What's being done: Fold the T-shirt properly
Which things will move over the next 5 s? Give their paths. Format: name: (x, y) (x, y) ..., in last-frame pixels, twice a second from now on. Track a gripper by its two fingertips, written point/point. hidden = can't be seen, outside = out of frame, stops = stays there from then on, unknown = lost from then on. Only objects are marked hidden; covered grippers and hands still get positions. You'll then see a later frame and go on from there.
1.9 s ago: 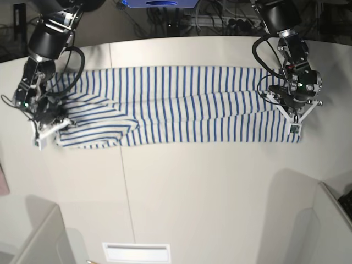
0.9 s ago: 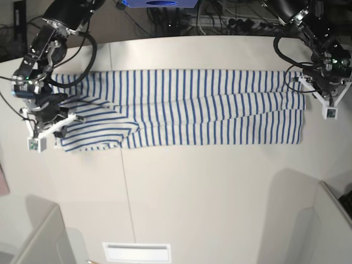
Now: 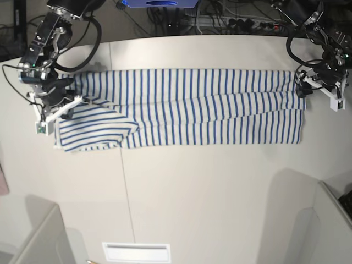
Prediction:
blue and white striped T-shirt: (177, 108) (177, 108) (177, 108) (176, 108) (174, 108) (172, 107) (169, 107) (164, 107) stops
robot's left gripper: (321, 93)/(299, 96) (305, 103)/(284, 107) (299, 105)/(286, 109) (295, 105)/(293, 106) (315, 114)/(313, 114) (259, 114)/(257, 112) (222, 111)/(220, 109) (202, 110)/(200, 108) (202, 113)/(199, 112) (201, 113)/(199, 111) (207, 116)/(191, 107)
robot's right gripper: (67, 121)/(67, 121) (68, 121)/(67, 121) (68, 121)/(68, 121) (67, 121)/(66, 121) (71, 124)/(71, 124) (67, 125)/(67, 125) (60, 121)/(60, 121) stops

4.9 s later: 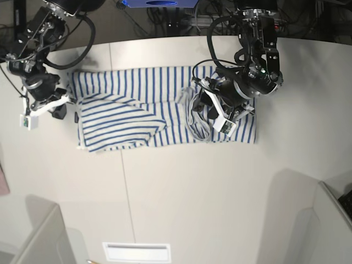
robot's left gripper: (205, 115)/(193, 109) (188, 109)/(168, 98) (204, 116)/(204, 116) (212, 100)/(212, 99) (165, 85)/(165, 85) (273, 102)/(273, 102) (330, 80)/(330, 80) (324, 78)/(323, 78) (320, 82)/(320, 82) (311, 82)/(311, 82) (294, 83)/(294, 83)
robot's right gripper: (59, 121)/(59, 121) (59, 121)/(59, 121) (60, 119)/(60, 119) (60, 118)/(60, 118) (60, 118)/(60, 118) (68, 131)/(59, 127) (71, 130)/(58, 118) (90, 128)/(78, 117) (103, 123)/(91, 114) (115, 121)/(101, 114) (103, 117)/(102, 116)

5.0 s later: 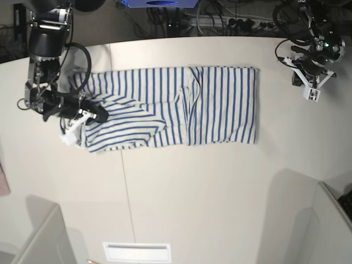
blue and white striped T-shirt: (164, 107) (149, 110) (166, 111) (181, 112) (187, 112) (194, 111) (197, 110) (199, 109) (200, 108) (201, 106) (204, 104)
robot's left gripper: (294, 83)/(294, 83) (263, 90)/(263, 90) (237, 93)/(237, 93) (239, 91)/(239, 91) (239, 90)/(239, 90) (239, 87)/(238, 87) (239, 83)/(239, 83) (258, 77)/(258, 77) (316, 78)/(316, 78) (323, 76)/(323, 76) (322, 75)/(322, 75)
robot's right gripper: (103, 117)/(102, 116) (90, 125)/(89, 124) (114, 145)/(112, 145) (155, 134)/(153, 134) (195, 138)/(192, 138) (203, 127)/(201, 127) (200, 126)/(197, 125) (209, 124)/(206, 123) (232, 118)/(215, 115) (258, 111)/(241, 112) (249, 119)/(234, 123)

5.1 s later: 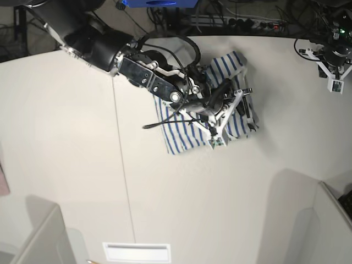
blue and white striped T-shirt: (204, 104) (204, 104) (204, 104) (204, 104) (203, 104) (198, 104) (185, 97) (168, 97) (178, 104) (175, 112) (175, 117)
robot's left gripper: (320, 76)/(320, 76) (291, 86)/(291, 86) (277, 102)/(250, 101) (254, 98)/(232, 98) (239, 105)/(219, 108) (230, 102)/(226, 102) (208, 109)/(204, 107) (182, 119)/(180, 115) (180, 134)/(180, 129) (175, 138)/(175, 134) (173, 141)/(173, 137)
robot's right gripper: (232, 116)/(227, 117) (152, 132)/(152, 132) (140, 115)/(139, 115) (139, 112)/(139, 112) (134, 109)/(134, 109) (130, 103)/(130, 103) (85, 100)/(85, 100) (65, 85)/(65, 85) (68, 81)/(68, 81) (69, 89)/(69, 89) (69, 94)/(69, 94)

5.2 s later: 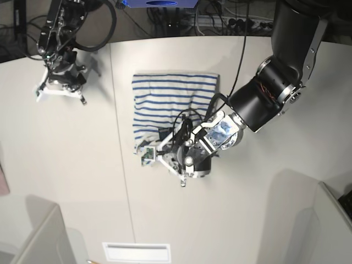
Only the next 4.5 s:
robot's left gripper: (174, 153)/(174, 139) (168, 209)/(156, 174) (201, 163)/(201, 163) (197, 54)/(197, 54) outside outside outside outside (221, 8)/(221, 8) (218, 11)/(218, 11)
robot's right gripper: (72, 95)/(71, 95) (83, 97)/(83, 97) (59, 100)/(59, 100) (51, 70)/(51, 70) (70, 8)/(70, 8) outside outside outside outside outside

